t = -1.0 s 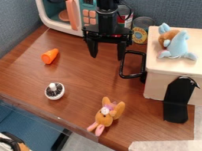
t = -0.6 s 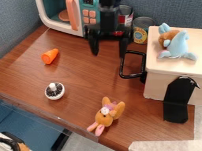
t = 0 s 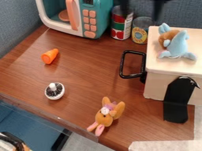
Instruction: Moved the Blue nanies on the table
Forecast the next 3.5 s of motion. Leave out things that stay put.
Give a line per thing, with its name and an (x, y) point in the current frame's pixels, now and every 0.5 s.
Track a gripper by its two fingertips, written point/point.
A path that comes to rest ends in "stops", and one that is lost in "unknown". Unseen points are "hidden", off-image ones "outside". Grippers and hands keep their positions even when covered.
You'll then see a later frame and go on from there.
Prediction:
blue and brown plush toy: (175, 43) (177, 43) (174, 43) (171, 45) (141, 41) (103, 41) (90, 55) (86, 62)
black robot gripper: (124, 17)/(155, 21) (159, 28)/(190, 34) (160, 43)/(188, 51) (161, 46)/(182, 53) (132, 43)/(151, 47) (95, 43)/(111, 46) (83, 57)/(97, 60) (75, 60)/(95, 64)

